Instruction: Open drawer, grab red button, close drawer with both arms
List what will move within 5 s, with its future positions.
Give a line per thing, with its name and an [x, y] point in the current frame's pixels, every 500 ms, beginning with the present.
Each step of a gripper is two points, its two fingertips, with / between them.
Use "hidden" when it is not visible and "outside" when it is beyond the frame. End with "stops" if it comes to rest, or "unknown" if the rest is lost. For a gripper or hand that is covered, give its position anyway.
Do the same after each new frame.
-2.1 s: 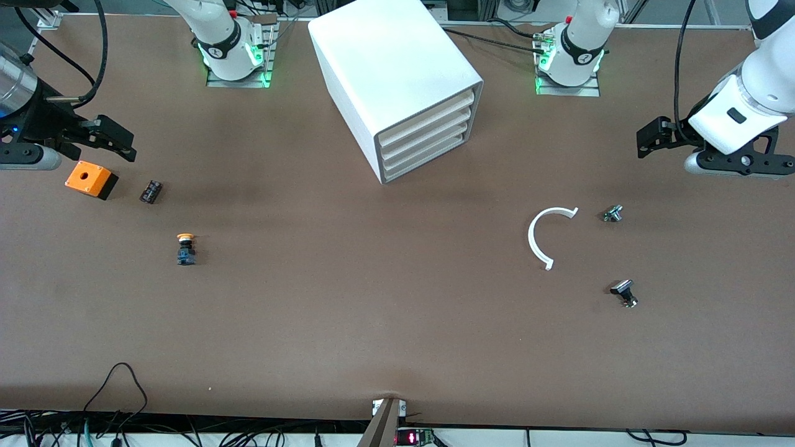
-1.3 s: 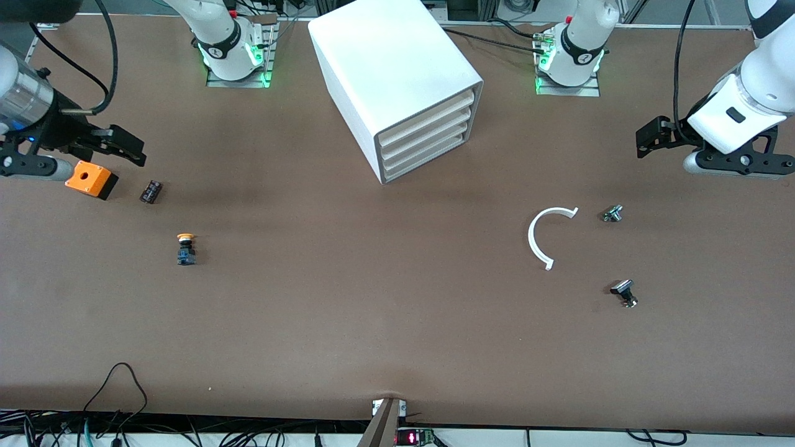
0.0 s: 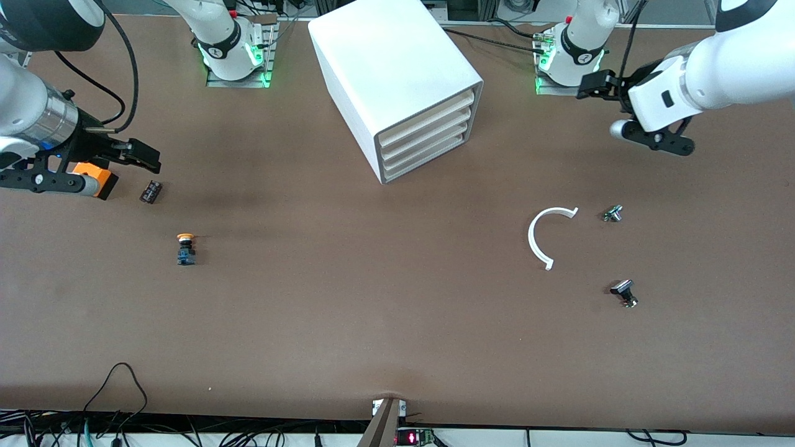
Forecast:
white drawer: [402, 97] [402, 97] [402, 97] [402, 97] [402, 97] [402, 97] [402, 97] [402, 97] [403, 97] [408, 106] [424, 132]
robot's left gripper: [580, 95]/[621, 108] [531, 93]/[561, 108] [512, 116]/[527, 137] [506, 138]/[511, 163] [483, 149]/[482, 173] [460, 147]/[457, 160] [452, 130]/[448, 143] [444, 122]/[440, 134] [438, 123]/[437, 126] [442, 131]/[441, 133] [462, 162]/[462, 165]
robot's right gripper: [108, 164]/[155, 169] [127, 180]/[172, 183] [155, 196]/[199, 198] [190, 206]/[232, 208] [216, 214]/[256, 214] [230, 213]/[270, 214] [232, 213]/[271, 215] [232, 213]/[271, 215] [232, 213]/[271, 215] [232, 213]/[271, 215] [268, 217]/[307, 220]

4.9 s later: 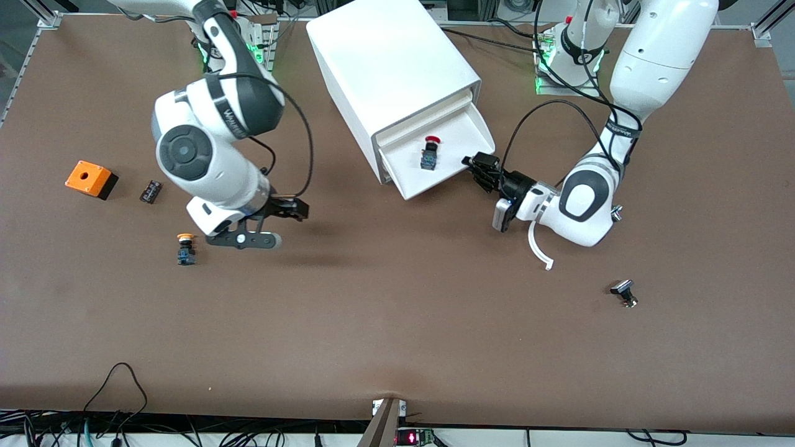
red push button: [430, 153] [434, 159] [436, 163] hidden hidden hidden hidden [330, 210] [258, 239] [245, 243] [235, 244]
robot's left gripper: [460, 159]/[460, 161] [466, 172]/[466, 178] [492, 170]/[495, 188] [515, 162]/[534, 174] [580, 175]/[617, 191] [620, 216]/[668, 231] [620, 215]/[669, 227] [618, 181]/[667, 188] [570, 188]/[613, 183] [496, 209]/[532, 198] [454, 201]/[484, 186]
robot's right gripper: [258, 215]/[298, 218] [321, 222]/[361, 226] [388, 200]/[428, 204] [421, 170]/[458, 175] [417, 173]/[450, 179] [426, 171]/[441, 174] [416, 184]/[433, 188] [313, 225]/[331, 226] [242, 254]/[259, 253] [214, 257]/[229, 256] [205, 255]/[236, 253]

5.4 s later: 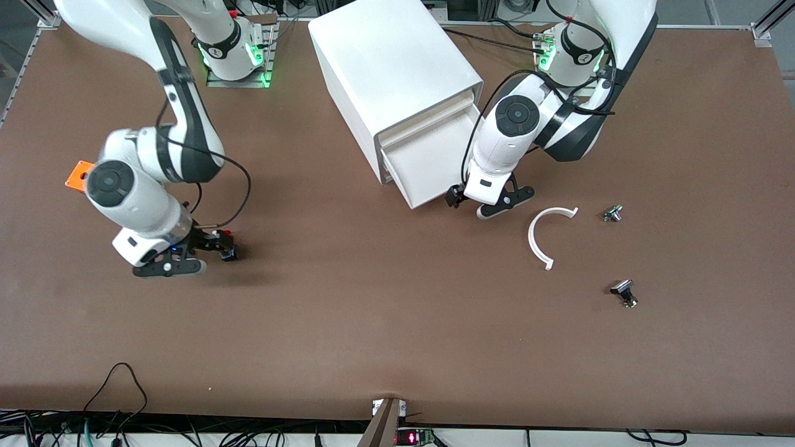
white drawer: [430, 140] [425, 133] [413, 115] [406, 103] [403, 98] stops
robot's left gripper: [455, 204]/[485, 191] [444, 190]/[475, 177] [432, 169]/[463, 158] [420, 152]/[451, 140] [416, 146]/[447, 134] [419, 145]/[451, 134] [472, 169]/[510, 163] [552, 173]/[596, 176] [629, 162]/[677, 173] [640, 170]/[687, 177] [645, 156]/[694, 164]
robot's right gripper: [186, 255]/[224, 252] [143, 225]/[186, 223] [97, 185]/[146, 186] [82, 174]/[132, 177] [67, 166]/[117, 169] [63, 149]/[114, 153] [64, 148]/[115, 152] [56, 146]/[109, 151] [63, 145]/[115, 149] stops

